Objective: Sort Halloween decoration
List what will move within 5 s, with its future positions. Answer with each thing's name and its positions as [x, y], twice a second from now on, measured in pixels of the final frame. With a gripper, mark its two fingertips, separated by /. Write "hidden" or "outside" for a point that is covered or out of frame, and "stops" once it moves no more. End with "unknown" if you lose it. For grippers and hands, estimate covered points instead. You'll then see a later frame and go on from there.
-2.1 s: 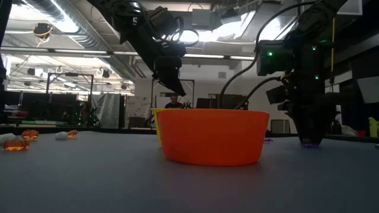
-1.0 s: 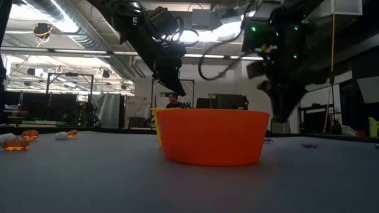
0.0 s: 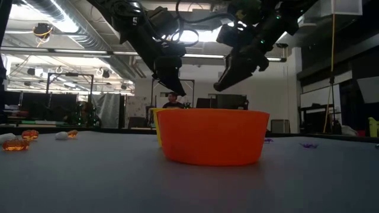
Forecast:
robot's right gripper: [218, 90]/[216, 89] [219, 92]/[217, 89] [231, 95]/[228, 91] [260, 106]/[256, 106] [265, 123]/[259, 122] [266, 138]/[260, 136] [269, 148]/[262, 145] [268, 147]/[265, 146] [267, 147]/[265, 147] [263, 135]/[262, 135] [252, 102]/[251, 105]

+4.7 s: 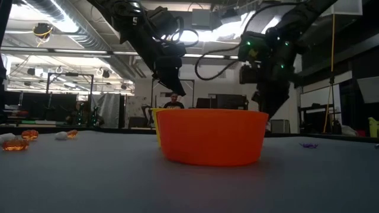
yellow plastic basket: [202, 131] [202, 131] [202, 131] [202, 131] [202, 131] [202, 131] [202, 131] [202, 131] [204, 131] [215, 130] [223, 130]
robot's left gripper: [182, 94]/[184, 94] [177, 89]/[178, 89] [147, 72]/[145, 71] [146, 67]/[144, 65] [146, 67]/[144, 65] [146, 67]/[145, 65] [148, 66]/[147, 64] [145, 68]/[143, 66] [127, 75]/[124, 73] stops
robot's right gripper: [262, 125]/[260, 126] [241, 85]/[238, 89] [222, 50]/[218, 54] [213, 62]/[211, 64] [209, 66]/[207, 70] [207, 69]/[202, 76] [218, 104]/[211, 108] [225, 118]/[215, 122] [237, 122]/[222, 125] [237, 127]/[219, 127] [244, 145]/[226, 144]

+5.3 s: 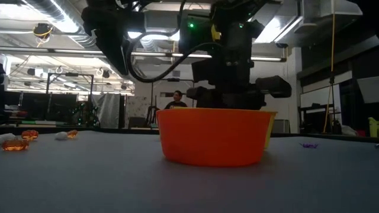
yellow plastic basket: [225, 130] [225, 130] [225, 130] [225, 130] [225, 130] [236, 130] stops
robot's right gripper: [237, 142]/[220, 140] [245, 129]/[227, 129] [248, 128]/[228, 129] [253, 127]/[231, 129] [253, 132]/[231, 133] [255, 145]/[234, 144] [254, 148]/[233, 147] [246, 148]/[240, 147] [238, 147]/[238, 147] [221, 123]/[221, 123] [214, 97]/[214, 97]

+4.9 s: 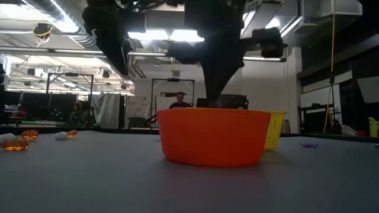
purple plastic spider: [216, 105] [218, 95] hidden hidden hidden hidden hidden hidden hidden hidden hidden
robot's left gripper: [127, 75]/[125, 73] [127, 75]/[125, 73] [127, 75]/[125, 73] [126, 75]/[123, 73] [117, 84]/[113, 82] [70, 120]/[61, 121] [69, 120]/[58, 119] [61, 129]/[49, 130] [59, 134]/[46, 136] [59, 135]/[48, 136] [73, 136]/[64, 137]
robot's right gripper: [213, 99]/[213, 99] [214, 86]/[214, 86] [215, 74]/[202, 73] [227, 92]/[208, 90] [258, 84]/[242, 84] [260, 74]/[246, 75] stops

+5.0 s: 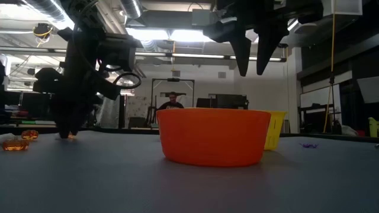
robot's left gripper: [73, 136]/[64, 137] [67, 137]/[58, 138] [60, 140]/[51, 142] [57, 140]/[51, 141] [57, 141]/[52, 141] [57, 141]/[52, 141] [57, 141]/[53, 141] [62, 138]/[59, 139] [73, 134]/[72, 134] [75, 133]/[71, 134] [72, 131]/[67, 133]

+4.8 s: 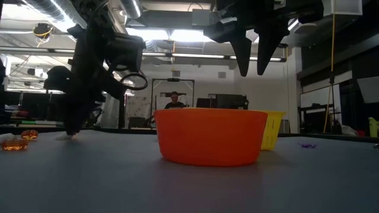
small white skull: [62, 136] [62, 136] [62, 136] [62, 136] [62, 136] [66, 135] [76, 132] hidden hidden hidden hidden
robot's left gripper: [76, 133]/[70, 134] [69, 131]/[64, 132] [65, 137]/[60, 139] [64, 138]/[60, 140] [63, 138]/[61, 139] [65, 137]/[63, 138] [87, 128]/[86, 129] [153, 105]/[153, 105] [185, 85]/[185, 85] [182, 100]/[183, 100] [181, 115]/[184, 116]
robot's right gripper: [260, 75]/[245, 76] [260, 75]/[245, 76] [260, 75]/[245, 76] [260, 75]/[245, 76] [260, 75]/[246, 76] [264, 75]/[250, 77] [294, 68]/[279, 72] [309, 45]/[293, 50] [321, 61]/[306, 66] [315, 74]/[301, 77] [309, 72]/[295, 75]

